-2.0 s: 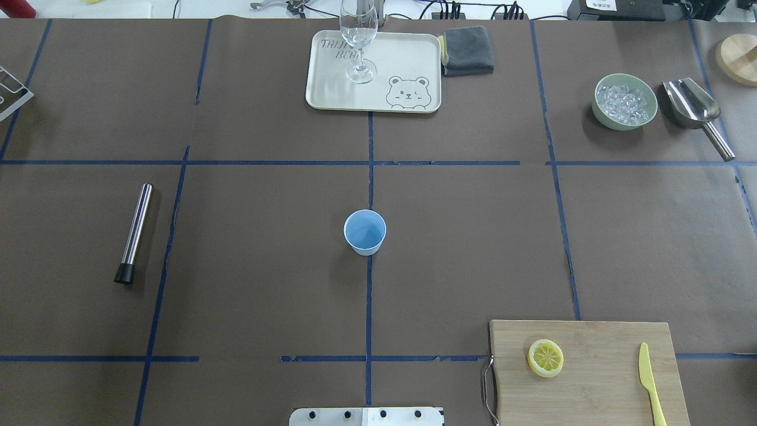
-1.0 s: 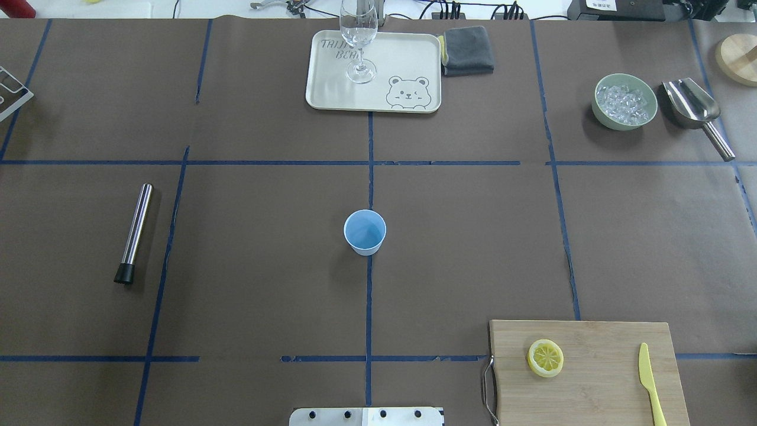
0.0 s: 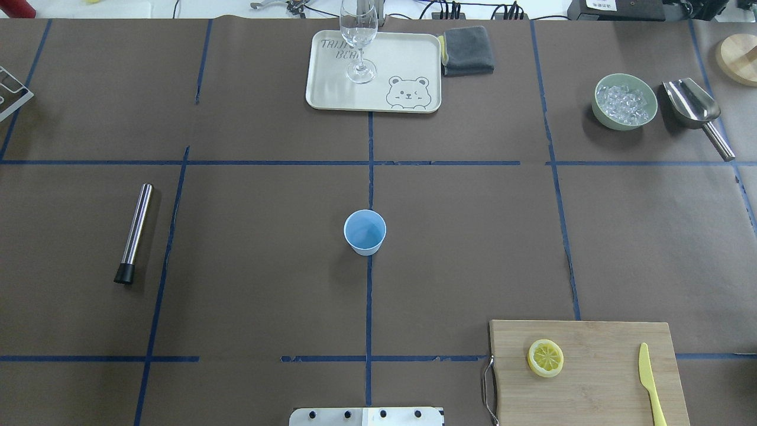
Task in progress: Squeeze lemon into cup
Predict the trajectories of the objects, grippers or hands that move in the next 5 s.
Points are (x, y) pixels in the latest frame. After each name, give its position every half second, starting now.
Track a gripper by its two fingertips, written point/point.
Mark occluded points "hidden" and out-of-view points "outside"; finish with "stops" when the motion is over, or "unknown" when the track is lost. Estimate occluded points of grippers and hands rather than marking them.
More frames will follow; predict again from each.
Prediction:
robot's right gripper: outside (728, 182)/outside (608, 221)/(651, 213) (544, 283)/(588, 275) (520, 323)/(566, 316) (518, 352)/(564, 344) (525, 363)/(571, 354) (524, 364)/(565, 356) (522, 362)/(559, 355) (524, 360)/(555, 354) (528, 354)/(540, 351)

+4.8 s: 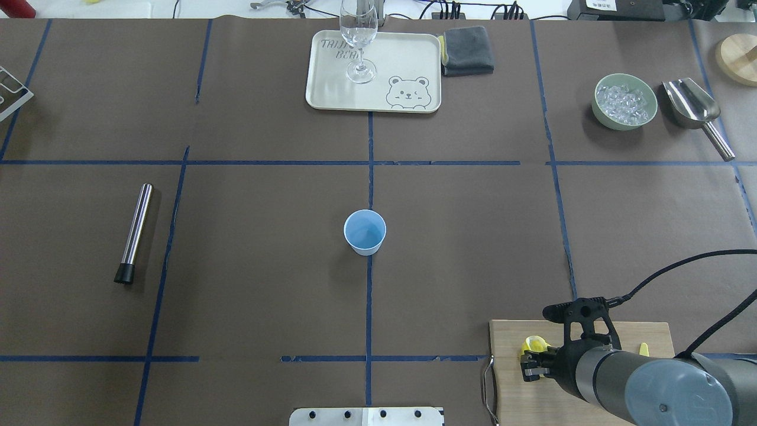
yellow lemon slice: (536, 350) (531, 341) (472, 310) (403, 248) (365, 208) (357, 205) (359, 216) (362, 229) (364, 238) stops
robot's right gripper: (525, 357)/(547, 352) (527, 348)/(538, 346) (465, 320)/(477, 319) (395, 246)/(407, 246) (352, 198)/(364, 198) (347, 200)/(364, 201) (330, 200)/(381, 203) (362, 204)/(416, 205) (453, 162)/(505, 153) (618, 132)/(665, 114) outside

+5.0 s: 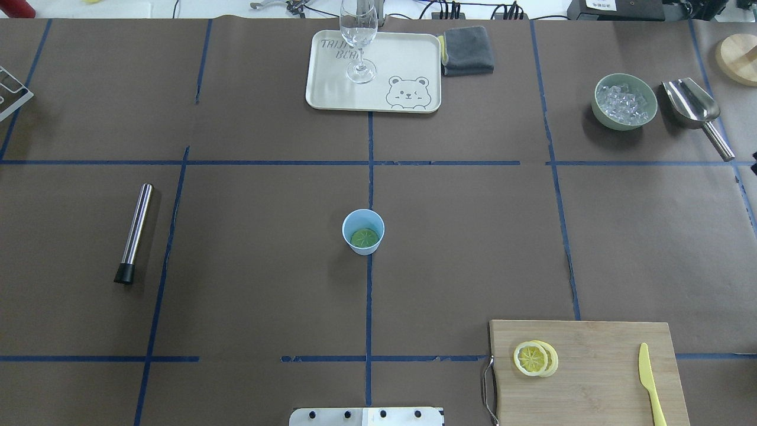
steel muddler with black tip: (135, 234) (135, 234) (135, 234) (135, 234) (135, 234) (135, 234) (135, 234) (133, 234) (132, 233) (158, 209) (191, 179)
robot's left gripper: outside outside (18, 142)/(58, 158) (82, 176)/(116, 181) (116, 190)/(146, 193) (124, 194)/(151, 197) (129, 198)/(155, 202) (134, 200)/(156, 203) (140, 200)/(152, 202) (156, 188)/(168, 191) (208, 144)/(218, 152)
robot's right gripper: (756, 173)/outside outside outside outside outside stops

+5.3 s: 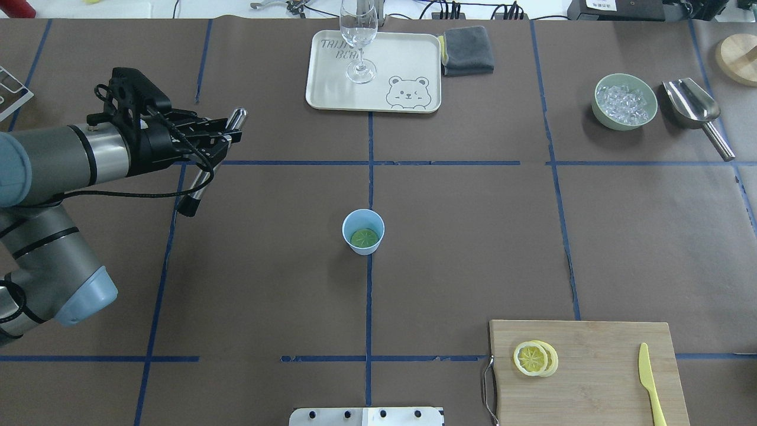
steel muddler with black tip: (213, 162) (252, 136) (315, 154) (342, 170) (369, 185) (378, 184) (381, 177) (381, 171) (366, 165) (327, 169) (259, 184)
robot's left gripper: (230, 125)/(240, 134) (264, 96)/(273, 107) (328, 118)/(335, 132) (375, 142)/(384, 155) (385, 155)/(395, 167) (381, 168)/(390, 180) (388, 167)/(397, 179) (390, 133)/(401, 147) (384, 121)/(396, 132) (353, 134)/(365, 145) (278, 146)/(291, 153)

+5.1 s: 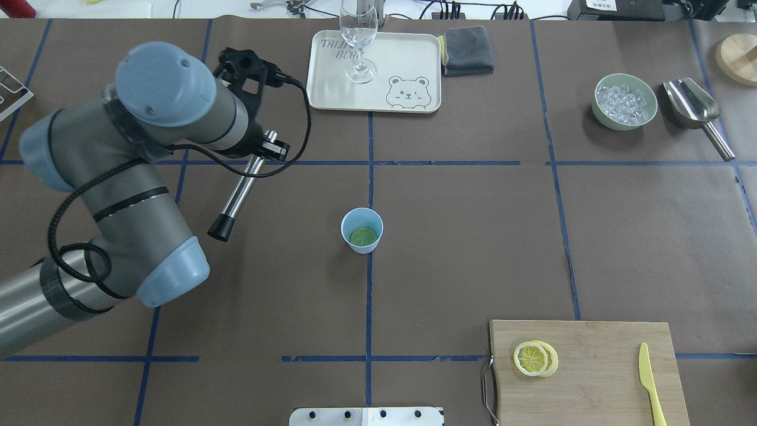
steel muddler with black tip: (244, 187) (187, 206) (140, 224) (124, 226) stops
robot's left gripper: (255, 149)/(269, 154) (187, 169)/(202, 169) (147, 188)/(161, 189) (130, 192)/(143, 195) (117, 187)/(149, 194) (45, 144)/(88, 163) outside outside outside outside outside

